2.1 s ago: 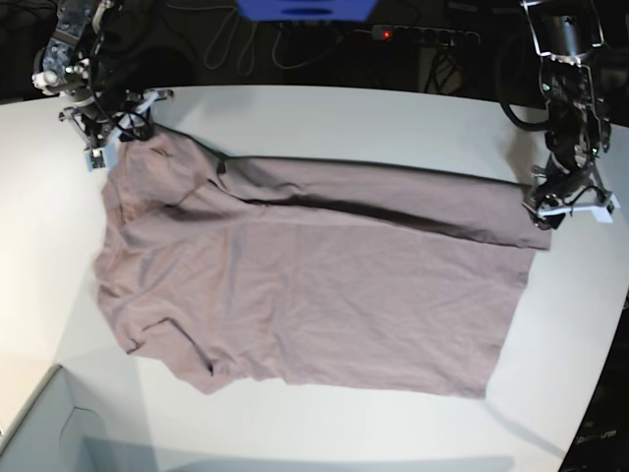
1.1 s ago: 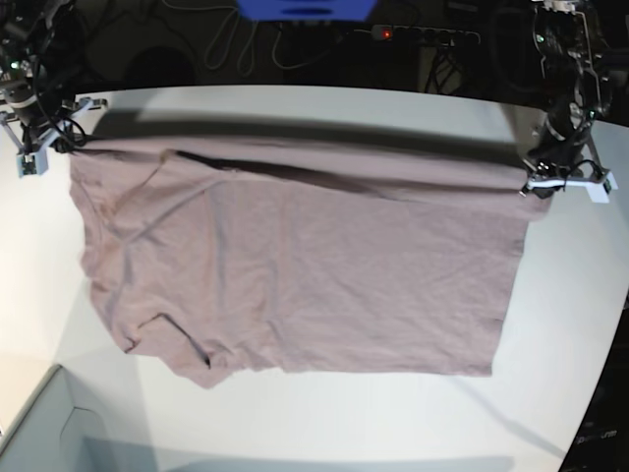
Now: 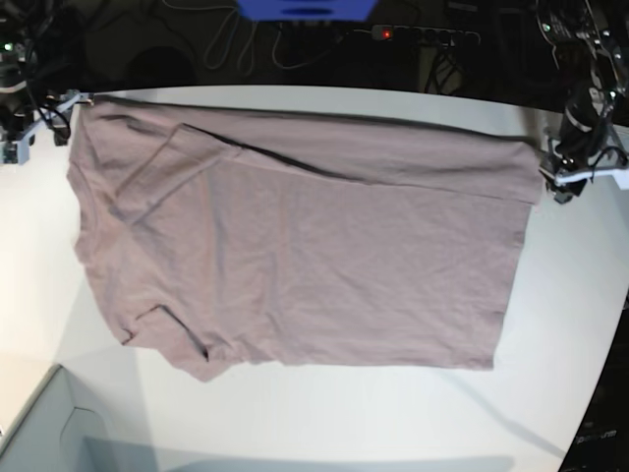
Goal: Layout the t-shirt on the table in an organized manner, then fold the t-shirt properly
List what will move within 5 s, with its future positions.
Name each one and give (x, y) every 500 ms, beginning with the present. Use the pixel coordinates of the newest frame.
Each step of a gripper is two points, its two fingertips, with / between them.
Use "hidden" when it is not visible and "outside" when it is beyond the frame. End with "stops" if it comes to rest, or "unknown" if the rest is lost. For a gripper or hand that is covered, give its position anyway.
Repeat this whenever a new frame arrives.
mauve t-shirt: (291, 237) (291, 237) (291, 237) (291, 237) (291, 237) (291, 237) (292, 249) (293, 256) stops
robot's left gripper: (572, 178)/(558, 201) (539, 194)/(527, 216) (537, 192)/(524, 214) (536, 198)/(529, 210) (534, 205)/(533, 206) (534, 206)/(533, 207) (540, 244)/(540, 244) (543, 274)/(543, 274) (539, 263)/(538, 263) (535, 250)/(535, 250) (535, 253)/(535, 253)
robot's right gripper: (69, 143)/(40, 143) (105, 200)/(75, 202) (107, 201)/(77, 203) (107, 201)/(77, 203) (112, 226)/(82, 227) (131, 210)/(103, 210) (96, 238)/(95, 238) (89, 272)/(87, 272) (121, 300)/(120, 300) (138, 292)/(136, 292) (134, 316)/(133, 316)

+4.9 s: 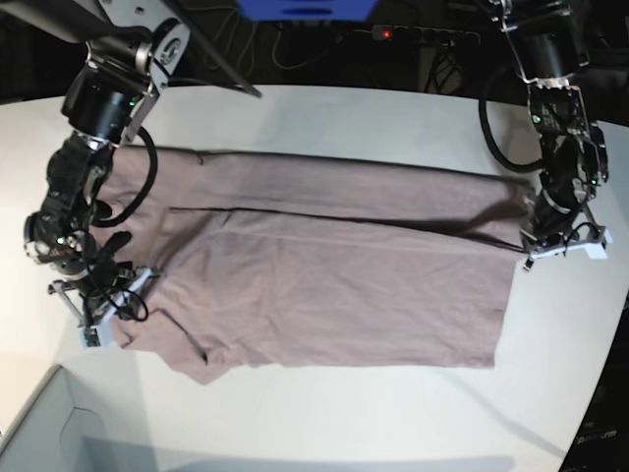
mauve t-shirt: (294, 260) (294, 260) (295, 261) (294, 263) (294, 263) (294, 263) (294, 263) (294, 263) (293, 263) (293, 242) (294, 209)
robot's left gripper: (535, 252)/(535, 253) (535, 253)/(535, 253) (534, 248)/(534, 249) (548, 255)/(548, 256) (555, 241)/(541, 271) (544, 186)/(524, 225) (522, 201)/(512, 218) (515, 204)/(514, 206) (539, 231)/(538, 233) (538, 184)/(537, 186) (531, 137)/(530, 140)
robot's right gripper: (134, 313)/(133, 313) (143, 330)/(141, 330) (137, 328)/(136, 329) (136, 335)/(134, 335) (153, 323)/(123, 330) (133, 252)/(102, 263) (92, 201)/(63, 203) (97, 169)/(75, 170) (46, 221)/(42, 221) (56, 162)/(53, 162) (79, 111)/(76, 111)

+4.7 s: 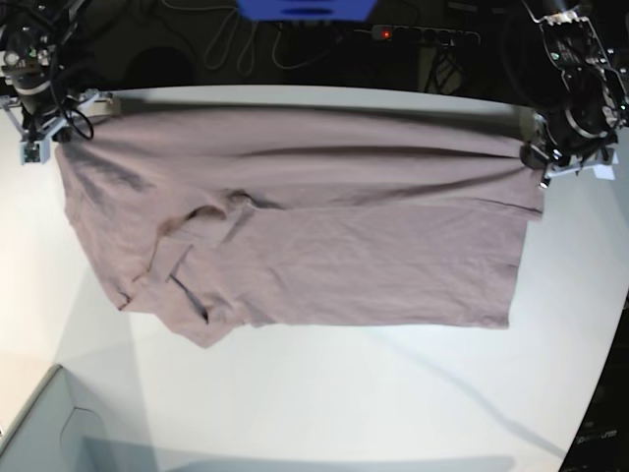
mauve t-shirt: (294, 217) (294, 203) (294, 201) (294, 201) (294, 201) (294, 201) (294, 201) (289, 208) stops
robot's left gripper: (533, 158)/(532, 161) (532, 140)/(531, 142) (536, 141)/(529, 156) (548, 143)/(530, 185) (562, 182)/(543, 225) (563, 198)/(544, 242) (565, 204)/(546, 248) (566, 211)/(548, 255) (566, 215)/(548, 260) (572, 226)/(554, 270) (566, 248)/(552, 295)
robot's right gripper: (66, 136)/(62, 136) (80, 107)/(77, 107) (76, 116)/(55, 116) (88, 226)/(57, 227) (149, 274)/(122, 276) (153, 283)/(127, 284) (160, 269)/(141, 270) (136, 295)/(134, 295) (143, 292)/(134, 293) (122, 318)/(94, 317) (105, 322)/(78, 314)

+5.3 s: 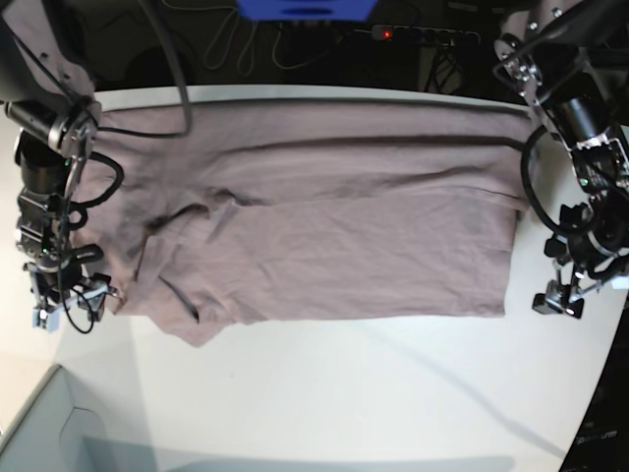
mauve t-shirt: (286, 210) (286, 210) (286, 210) (286, 210) (286, 212) (288, 205) (287, 188) (285, 184) stops
robot's left gripper: (552, 258)/(541, 306) (543, 276)/(513, 314) (530, 278)/(487, 298) (506, 288)/(489, 294) (497, 299)/(495, 300) (510, 290)/(509, 291) (511, 241)/(510, 241) (517, 225)/(500, 234) (520, 230)/(496, 242) (527, 226)/(489, 245) (526, 238)/(488, 257)
robot's right gripper: (97, 317)/(71, 308) (110, 292)/(84, 282) (113, 289)/(99, 286) (107, 287)/(105, 287) (94, 295)/(92, 295) (71, 274)/(69, 274) (79, 224)/(77, 224) (86, 205)/(66, 203) (133, 219)/(107, 224) (164, 288)/(139, 293) (146, 248)/(123, 253)

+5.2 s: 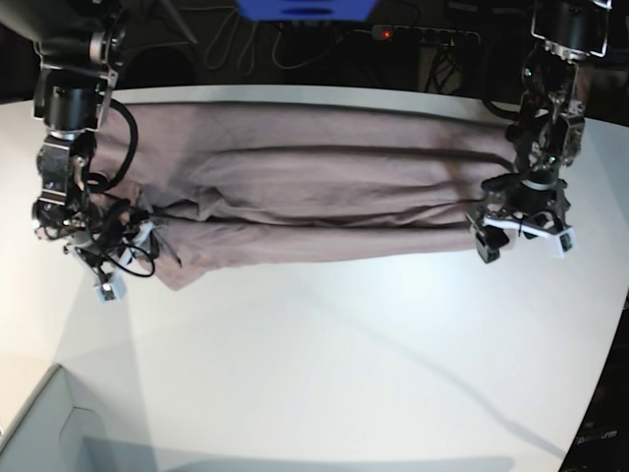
robot's left gripper: (526, 237)/(488, 257) (526, 237)/(488, 256) (526, 237)/(488, 256) (526, 235)/(488, 254) (525, 236)/(488, 255) (525, 236)/(487, 255) (525, 236)/(487, 255) (524, 251)/(485, 270) (552, 257)/(518, 281) (525, 249)/(500, 263) (511, 262)/(509, 263)
robot's right gripper: (154, 253)/(131, 258) (165, 264)/(163, 265) (160, 303)/(158, 304) (185, 307)/(154, 323) (151, 268)/(119, 279) (161, 247)/(131, 257) (148, 249)/(146, 250) (140, 289)/(138, 290) (142, 282)/(140, 283) (143, 277)/(141, 278) (143, 277)/(141, 278)

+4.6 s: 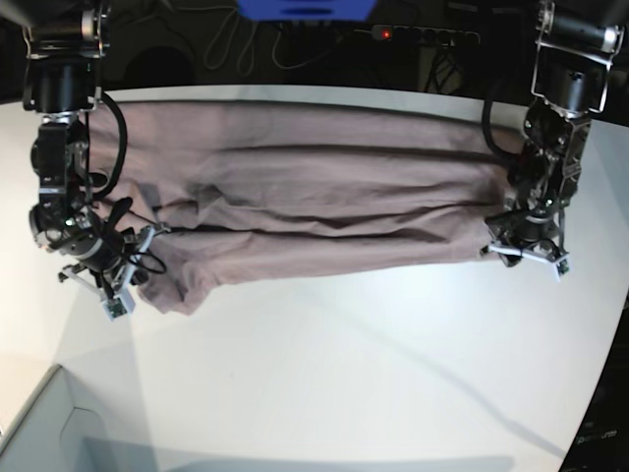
mauve t-shirt: (280, 192) (280, 192) (280, 192) (280, 192) (281, 193) (290, 209) (291, 201) (294, 187) (297, 179) (297, 176) (296, 173)
robot's left gripper: (521, 254)/(508, 262) (500, 269)/(500, 269) (508, 267)/(485, 277) (506, 257)/(484, 268) (496, 270)/(495, 271) (507, 315)/(506, 315) (522, 298)/(522, 298) (518, 291)/(517, 292) (503, 272)/(502, 272) (531, 240)/(530, 241) (532, 244)/(532, 245)
robot's right gripper: (143, 277)/(141, 278) (143, 277)/(141, 278) (143, 277)/(141, 278) (144, 276)/(142, 277) (144, 269)/(142, 270) (100, 321)/(97, 321) (96, 279)/(93, 280) (87, 251)/(84, 252) (78, 190)/(75, 190) (93, 163)/(90, 164) (103, 144)/(101, 144)

